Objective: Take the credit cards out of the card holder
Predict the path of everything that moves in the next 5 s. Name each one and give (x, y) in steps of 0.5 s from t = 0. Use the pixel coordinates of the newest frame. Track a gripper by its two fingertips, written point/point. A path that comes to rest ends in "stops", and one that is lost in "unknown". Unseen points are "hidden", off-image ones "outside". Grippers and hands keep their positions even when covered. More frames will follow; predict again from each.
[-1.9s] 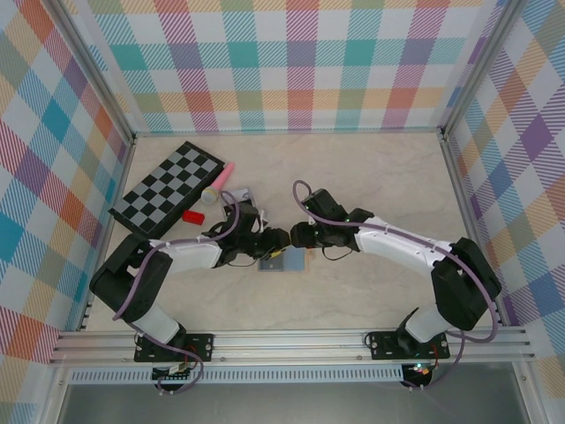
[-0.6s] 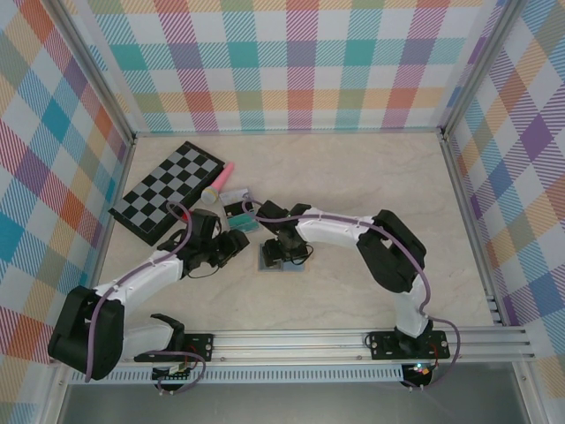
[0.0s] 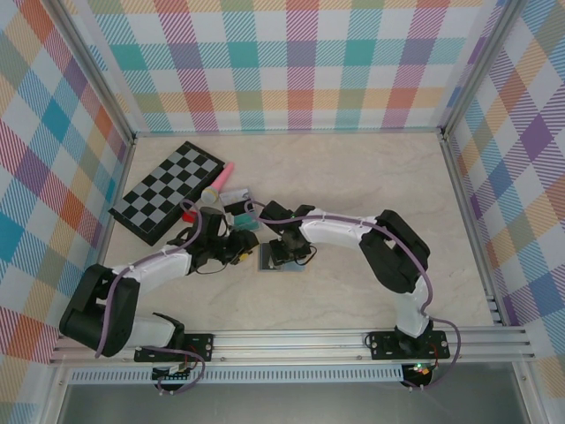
left gripper: (252, 254)/(256, 244) (259, 253)/(263, 245) (267, 253)/(270, 246) (275, 253)/(276, 246) (274, 253)/(274, 248) (275, 254)/(273, 249) (270, 253)/(269, 248) (267, 256)/(267, 251) (269, 255)/(270, 251) (276, 256)/(276, 252) (290, 258)/(292, 252)
right gripper: (276, 264)/(272, 254) (279, 263)/(274, 253) (282, 262)/(277, 253) (285, 261)/(279, 253) (286, 251)/(278, 245) (287, 245)/(275, 241) (294, 246)/(281, 245) (294, 246)/(281, 245) (294, 246)/(281, 245) (296, 244)/(283, 242) (308, 234)/(295, 230)

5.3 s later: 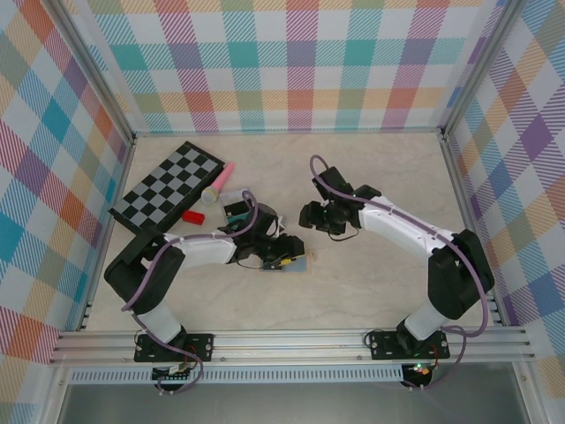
plain black credit card: (273, 257) (273, 257) (273, 257) (273, 257) (273, 257) (275, 257) (277, 256) (278, 256) (278, 256) (279, 255) (288, 246)
left gripper: (297, 259)/(301, 253) (265, 251)/(269, 246) (263, 256)/(263, 253) (262, 257)/(262, 254) (263, 258)/(263, 254) (265, 256)/(265, 253) (268, 255)/(267, 252) (269, 254)/(269, 251) (269, 254)/(269, 251) (269, 254)/(269, 249) (262, 248)/(270, 237)
right gripper: (314, 229)/(301, 223) (295, 238)/(284, 235) (285, 248)/(278, 246) (283, 254)/(279, 251) (281, 254)/(278, 251) (284, 254)/(280, 251) (287, 254)/(283, 251) (286, 254)/(283, 251) (285, 254)/(281, 252) (288, 253)/(285, 250) (295, 244)/(293, 241)

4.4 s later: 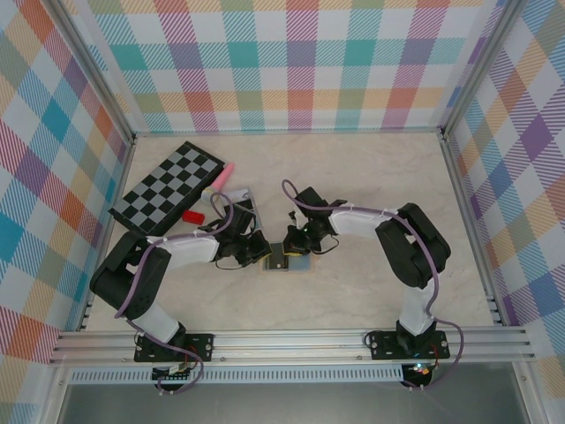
plain black credit card: (278, 256) (287, 247) (296, 239) (282, 220) (282, 216) (271, 210) (255, 206) (242, 202) (239, 204) stops
left gripper: (270, 254)/(269, 251) (263, 249)/(270, 239) (255, 244)/(271, 226) (267, 232)/(285, 213) (274, 222)/(283, 212) (269, 215)/(270, 210) (254, 211)/(255, 205) (240, 207)/(242, 202) (235, 207)/(234, 203) stops
right gripper: (287, 254)/(283, 252) (294, 246)/(292, 242) (302, 237)/(301, 232) (291, 218)/(290, 215) (291, 215)/(290, 211) (311, 218)/(299, 211) (329, 222)/(310, 213) (339, 224)/(320, 218) stops

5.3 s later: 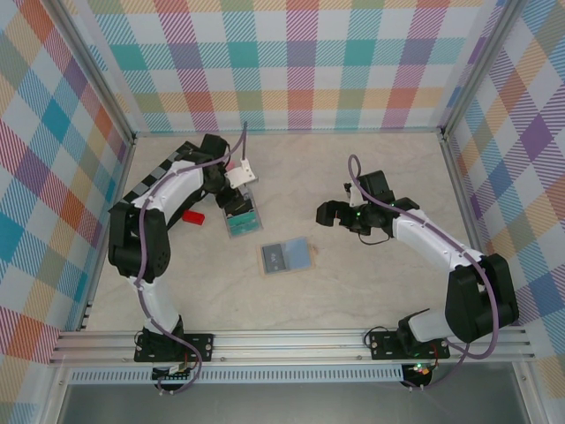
left gripper: (231, 212)/(240, 203) (224, 212)/(234, 197) (218, 231)/(224, 217) (226, 246)/(232, 236) (243, 254)/(249, 246) (269, 258)/(271, 253) (280, 259)/(279, 254) (286, 255)/(287, 251) (289, 254)/(291, 250) (265, 257)/(266, 253) (262, 259)/(262, 256)
right gripper: (338, 225)/(319, 220) (299, 244)/(286, 242) (276, 267)/(266, 263) (277, 264)/(271, 257) (285, 261)/(279, 255) (290, 259)/(285, 255) (295, 258)/(288, 255) (300, 252)/(291, 247) (304, 250)/(295, 245) (288, 252)/(281, 247) (282, 254)/(277, 250)

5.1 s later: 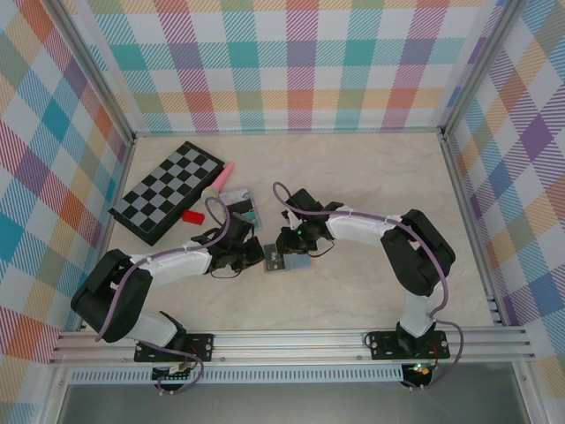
black VIP credit card: (275, 258) (275, 258) (275, 258) (275, 258) (275, 257) (275, 256) (279, 255) (280, 255) (280, 255) (279, 254) (284, 250)
left gripper: (263, 260)/(263, 256) (266, 259)/(266, 255) (267, 260)/(267, 256) (267, 260)/(267, 256) (267, 260)/(267, 256) (265, 260)/(265, 256) (266, 259)/(265, 255) (269, 256)/(268, 253) (270, 256)/(269, 253) (270, 256)/(269, 253) (268, 254)/(270, 247)
right gripper: (282, 254)/(277, 251) (282, 256)/(279, 253) (283, 257)/(280, 254) (283, 257)/(280, 254) (284, 256)/(281, 254) (286, 255)/(282, 252) (288, 255)/(285, 252) (287, 256)/(283, 253) (286, 255)/(282, 252) (286, 254)/(282, 252) (292, 250)/(290, 246)

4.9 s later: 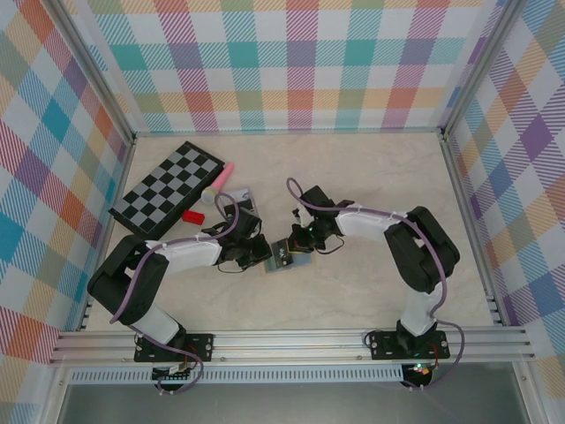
black VIP credit card: (282, 253) (289, 238) (284, 230) (278, 222) (270, 217) (252, 210) (240, 199) (237, 202) (237, 206) stops
left gripper: (271, 256)/(270, 253) (255, 244)/(272, 226) (265, 236)/(279, 222) (271, 227)/(279, 218) (268, 217)/(269, 213) (251, 215)/(253, 211) (239, 203)/(240, 199) (236, 204)/(235, 200) (236, 207)/(236, 203) (233, 207)/(241, 200) (227, 214)/(236, 203)
right gripper: (291, 253)/(289, 249) (295, 238)/(294, 234) (292, 229)/(291, 226) (297, 226)/(291, 219) (313, 230)/(298, 217) (329, 225)/(311, 217) (336, 225)/(317, 219) (336, 226)/(317, 221) (335, 227)/(317, 222) (335, 227)/(316, 222) (315, 239)/(299, 235)

